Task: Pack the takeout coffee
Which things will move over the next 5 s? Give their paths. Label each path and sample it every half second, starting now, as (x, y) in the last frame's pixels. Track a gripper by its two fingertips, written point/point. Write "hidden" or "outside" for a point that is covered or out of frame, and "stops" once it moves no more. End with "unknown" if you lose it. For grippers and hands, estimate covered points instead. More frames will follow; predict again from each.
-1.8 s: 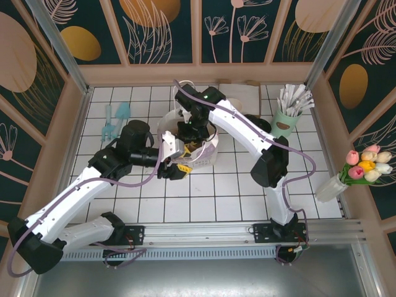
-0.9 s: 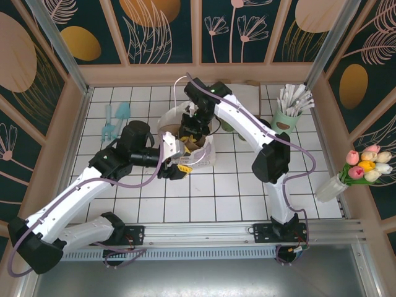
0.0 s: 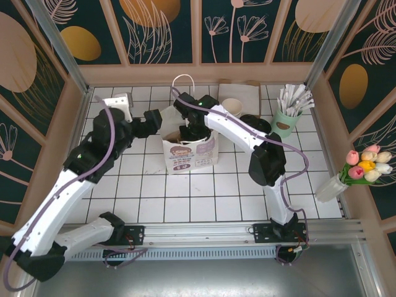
robot's left gripper: (132, 115)/(156, 112) (155, 129)/(167, 126) (160, 127)/(163, 126) (161, 126)/(161, 126) (160, 126)/(160, 125) (160, 126)/(160, 125) (160, 125)/(160, 125) (161, 125)/(161, 125) (161, 125)/(162, 124) (162, 124)/(162, 124) (165, 121)/(165, 121)
robot's right gripper: (189, 145)/(193, 144) (188, 146)/(193, 146) (184, 150)/(197, 148) (182, 145)/(193, 141) (192, 155)/(194, 153) (195, 157)/(198, 156) (190, 153)/(194, 151) (193, 157)/(197, 154) (184, 142)/(193, 136) (181, 122)/(199, 110) (186, 126)/(201, 108)

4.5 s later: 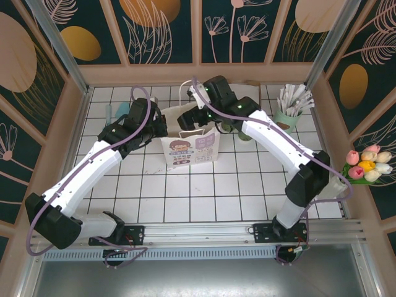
white printed paper bag: (190, 135) (191, 134) (191, 132) (194, 127) (198, 130) (201, 134) (202, 135) (203, 137) (202, 136) (198, 133) (196, 131)
robot's left gripper: (162, 124)/(162, 124) (165, 121)/(165, 121) (163, 119)/(163, 119) (165, 117)/(165, 117) (174, 119)/(175, 119) (175, 116)/(175, 116) (179, 117)/(179, 117) (180, 116)/(181, 116) (183, 113)/(183, 113) (169, 104)/(184, 108) (124, 87)/(152, 87)
robot's right gripper: (181, 122)/(199, 110) (186, 126)/(201, 108) (199, 120)/(216, 101) (211, 106)/(228, 91) (212, 81)/(235, 74) (227, 84)/(249, 79) (219, 111)/(234, 98) (217, 118)/(223, 110) (215, 119)/(220, 115) (208, 120)/(212, 119) (206, 114)/(208, 115)

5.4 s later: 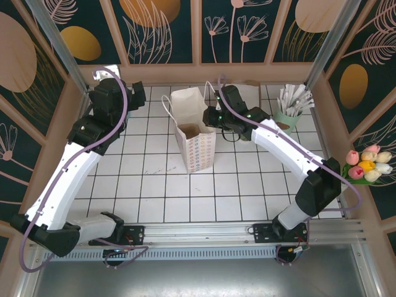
robot's left gripper: (105, 90)/(134, 85) (109, 95)/(137, 89) (111, 97)/(138, 89) (115, 99)/(141, 90) (117, 99)/(142, 90) (121, 104)/(144, 95) (121, 105)/(145, 96) (122, 107)/(146, 98) (122, 108)/(146, 99) (125, 109)/(149, 101) (130, 111)/(153, 104)
robot's right gripper: (206, 117)/(208, 117) (203, 118)/(217, 118) (204, 116)/(226, 112) (213, 110)/(236, 103) (243, 88)/(266, 91) (248, 91)/(268, 94) (244, 112)/(265, 115) (243, 118)/(264, 119) (241, 121)/(261, 123) (241, 123)/(258, 125) (244, 128)/(259, 130)

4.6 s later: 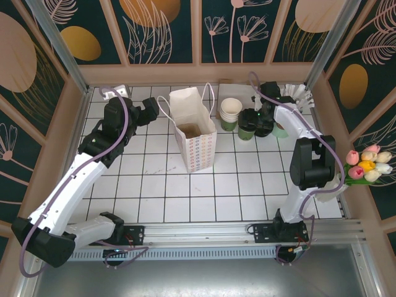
green coffee cup with black lid: (247, 126) (249, 134) (244, 142) (239, 144) (237, 145) stops
robot's left gripper: (127, 109)/(151, 101) (131, 111)/(154, 104) (131, 111)/(154, 105) (131, 113)/(154, 107) (132, 112)/(154, 106) (131, 113)/(154, 106) (131, 113)/(154, 107) (133, 114)/(156, 108) stops
robot's right gripper: (242, 123)/(258, 125) (244, 130)/(259, 132) (239, 138)/(253, 140) (234, 141)/(249, 142) (231, 142)/(250, 143) (228, 142)/(249, 142) (226, 144)/(247, 145) (226, 146)/(247, 146) stops

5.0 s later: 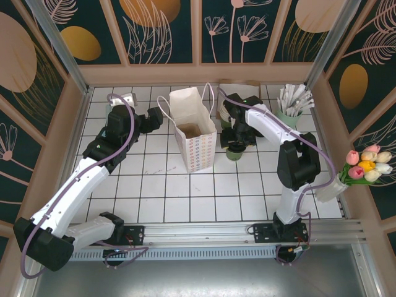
green coffee cup with black lid: (235, 146) (237, 141) (240, 136) (242, 131) (232, 123) (223, 116) (199, 114) (186, 116) hidden hidden hidden
robot's left gripper: (133, 115)/(156, 110) (130, 115)/(153, 110) (131, 99)/(155, 92) (141, 82)/(164, 77) (139, 76)/(161, 70) (165, 80)/(184, 89) (174, 88)/(183, 95) (178, 92)/(179, 92) (179, 94)/(179, 94) stops
robot's right gripper: (228, 147)/(245, 146) (228, 146)/(246, 145) (235, 142)/(254, 141) (237, 133)/(257, 132) (232, 128)/(252, 127) (223, 119)/(244, 116) (193, 122)/(213, 116) (179, 124)/(199, 117) (184, 124)/(204, 118) (185, 126)/(204, 120) (188, 127)/(207, 121)

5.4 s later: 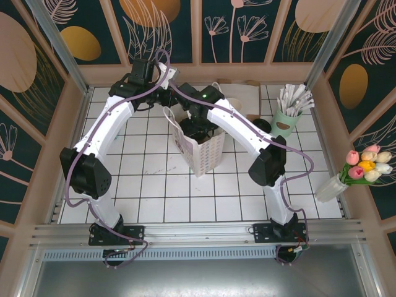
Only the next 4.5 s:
robot's right gripper: (189, 136)/(207, 129) (190, 135)/(208, 129) (188, 142)/(205, 135) (189, 147)/(207, 140) (193, 149)/(210, 142) (192, 149)/(209, 142) (192, 149)/(209, 142) (192, 149)/(210, 143) (193, 148)/(211, 142) (195, 152)/(212, 146)

